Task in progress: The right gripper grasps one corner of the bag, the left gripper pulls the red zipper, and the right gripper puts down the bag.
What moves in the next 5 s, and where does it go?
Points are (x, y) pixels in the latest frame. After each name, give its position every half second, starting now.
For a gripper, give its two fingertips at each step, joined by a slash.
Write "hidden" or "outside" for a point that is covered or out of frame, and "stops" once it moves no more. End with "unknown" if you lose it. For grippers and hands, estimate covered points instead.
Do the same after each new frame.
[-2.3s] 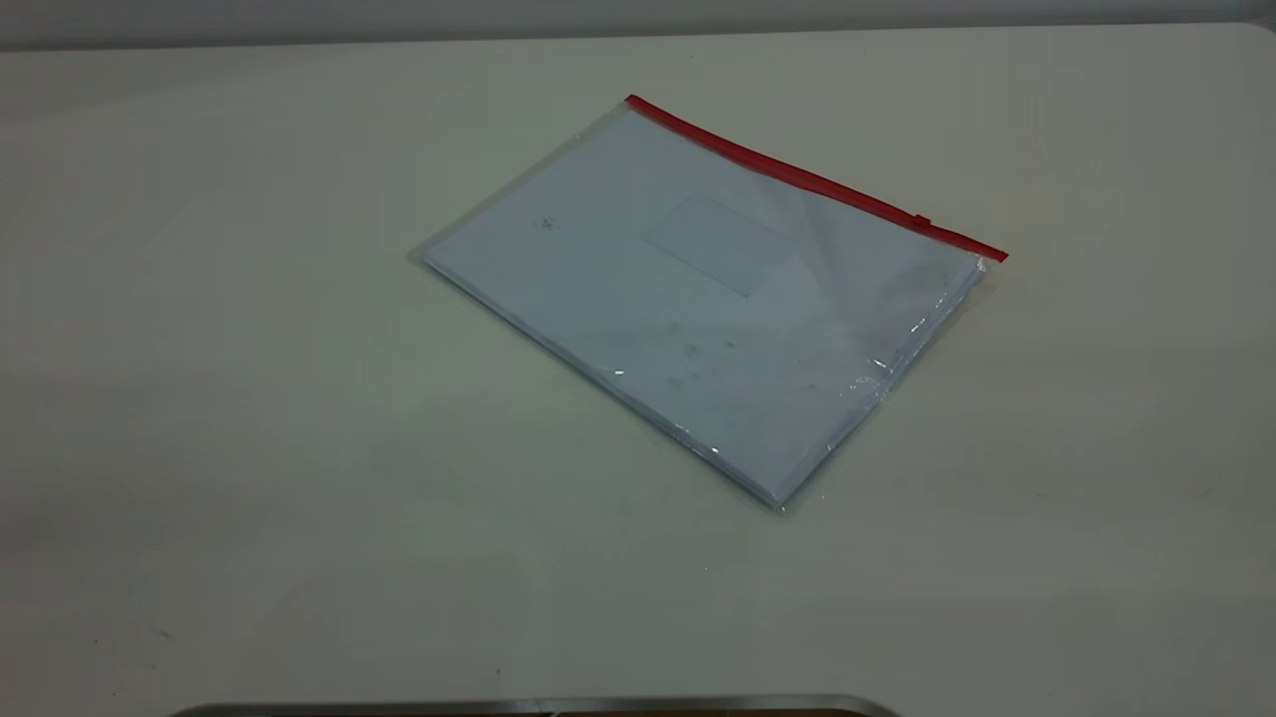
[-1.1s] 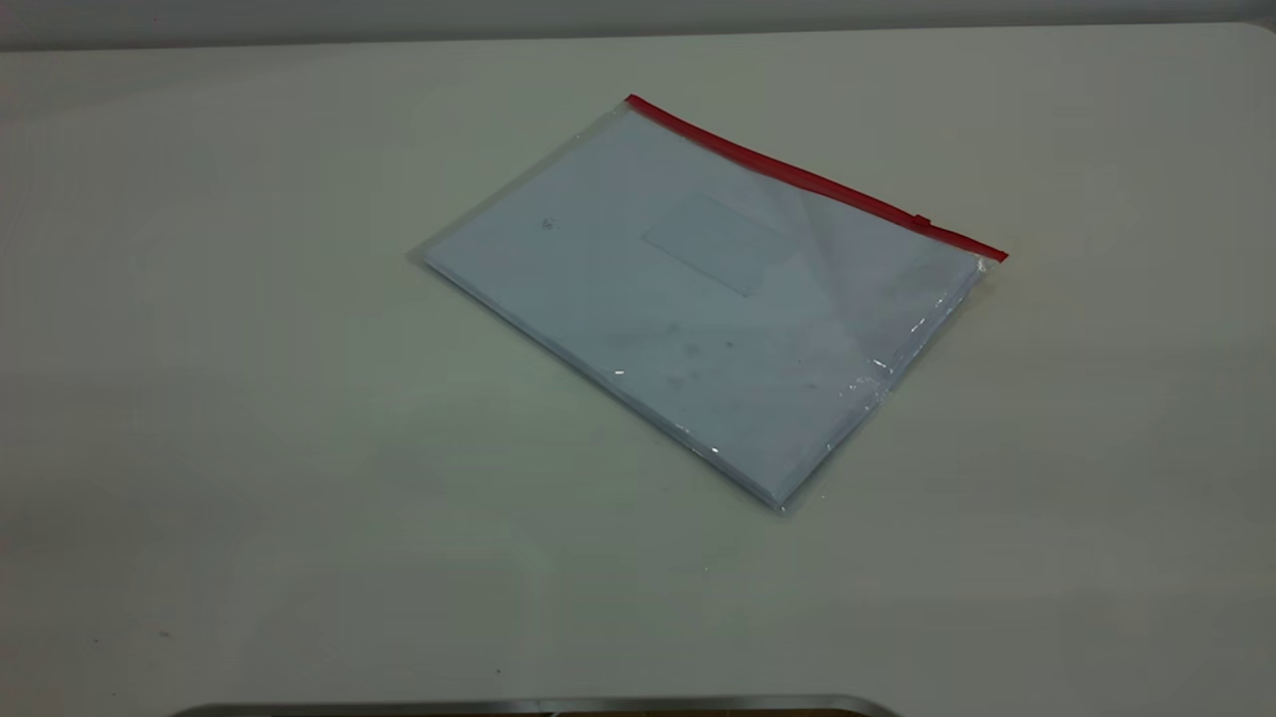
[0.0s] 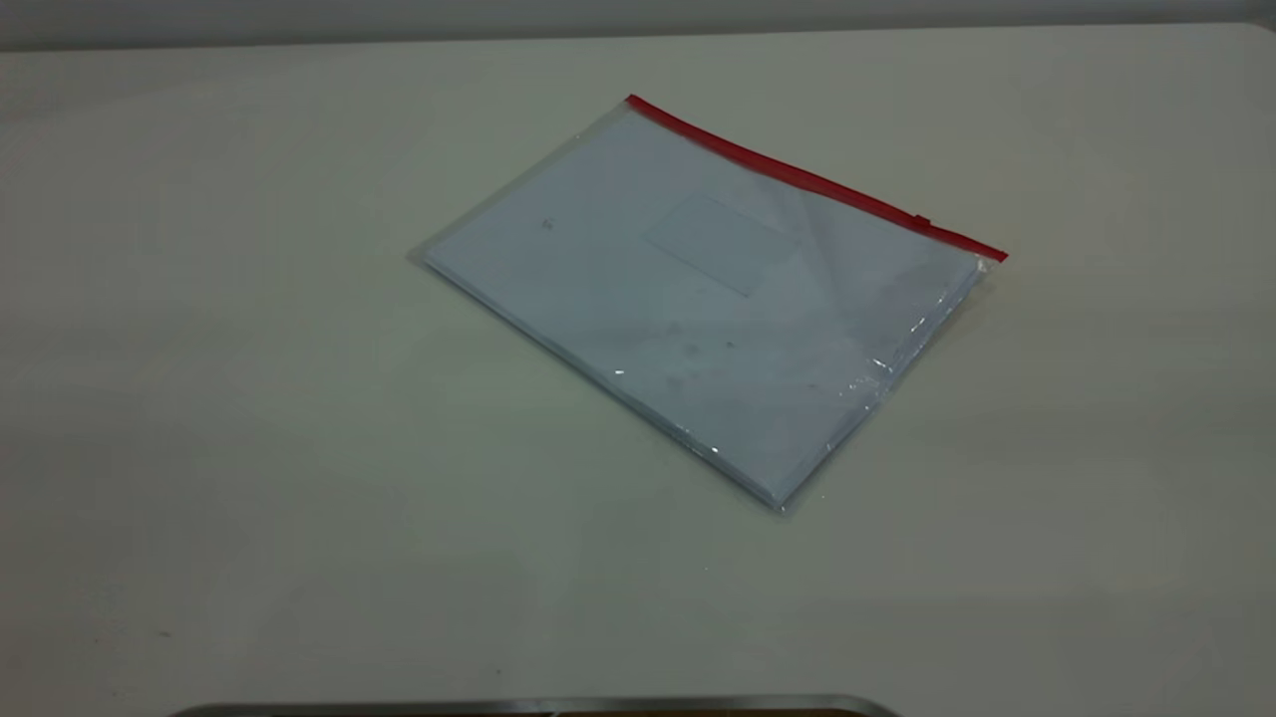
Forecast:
clear document bag with red zipper: (710, 293) (710, 293) (710, 293) (710, 293) (710, 293) (710, 293) (710, 292) (707, 288) (684, 298) (639, 335) (596, 392)
robot's left gripper: outside outside outside outside outside outside outside outside outside outside (432, 39)/(459, 76)
robot's right gripper: outside outside (1227, 114)/outside (984, 106)/(1053, 131) (911, 220)/(962, 255) (942, 270)/(989, 308) (912, 259)/(948, 298) (915, 260)/(930, 277) (904, 219)/(905, 220) (821, 206)/(822, 205) (768, 213)/(768, 211)

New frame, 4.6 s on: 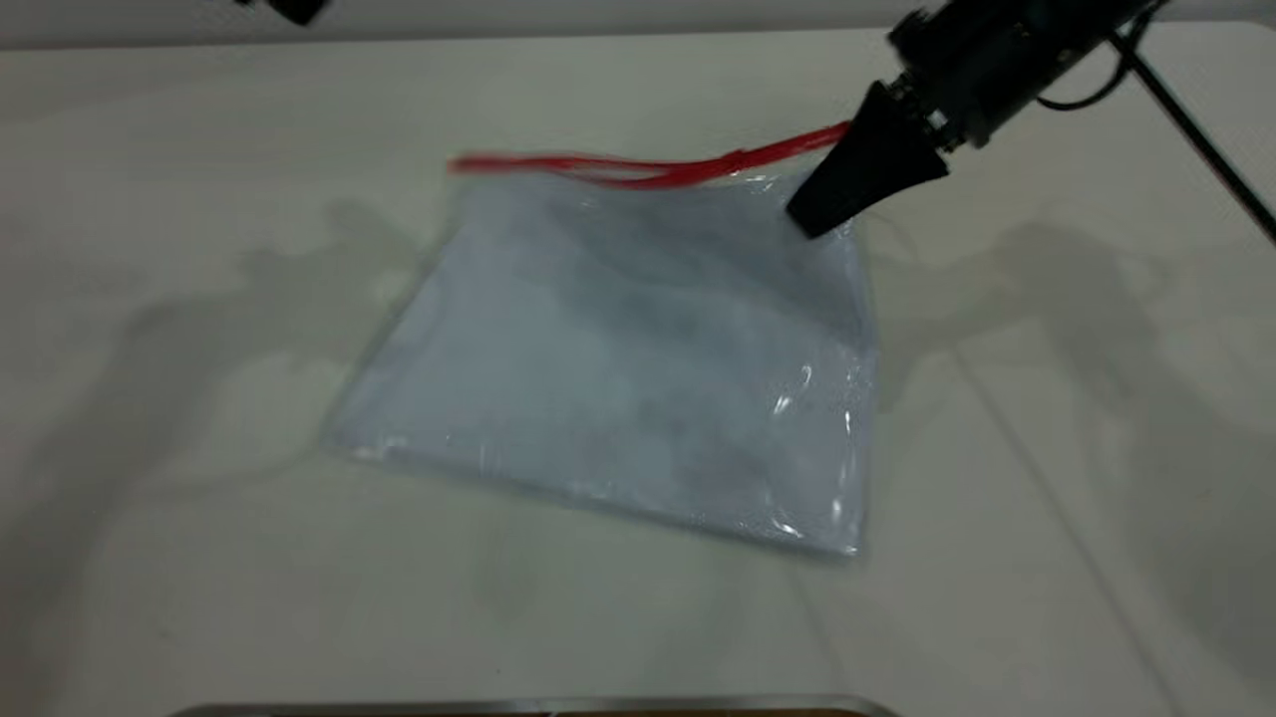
clear document bag with red zipper: (630, 343) (589, 390) (559, 379) (552, 380) (552, 380) (553, 380) (555, 379) (556, 379) (603, 349) (660, 313) (699, 308)
robot's left gripper: outside/(326, 4) (468, 46)/(490, 87) (618, 82)/(629, 135) (631, 89)/(635, 144) (650, 122)/(655, 168) (662, 137)/(668, 183) (671, 138)/(677, 177) (678, 157)/(678, 162) (653, 143)/(654, 147) (530, 162)/(532, 166) (430, 202)/(431, 205)
robot's right gripper: (806, 220)/(806, 219) (758, 202)/(759, 201) (721, 203)/(721, 200) (719, 201)/(719, 199) (719, 201)/(719, 199) (719, 201)/(719, 198) (719, 201)/(719, 198) (719, 200)/(719, 198) (758, 165)/(758, 163) (846, 120)/(846, 119) (887, 110)/(888, 109)

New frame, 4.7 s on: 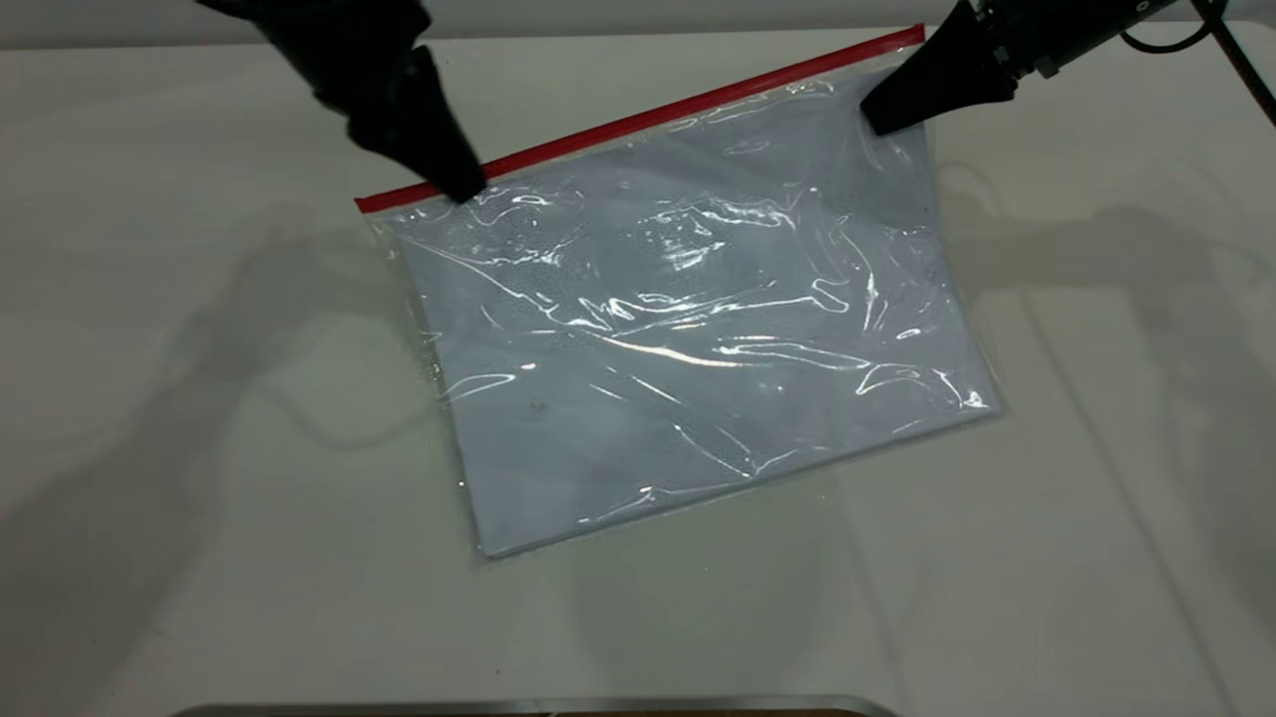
clear document bag with red zipper: (686, 297) (710, 317) (734, 337) (744, 345) stops
robot's left gripper: (478, 180)/(479, 184) (413, 215)/(414, 219) (390, 218)/(393, 233) (336, 40)/(369, 66) outside outside outside outside outside outside outside
robot's right gripper: (873, 113)/(873, 113) (891, 108)/(892, 107) (897, 106)/(907, 100) outside outside outside outside outside outside outside outside

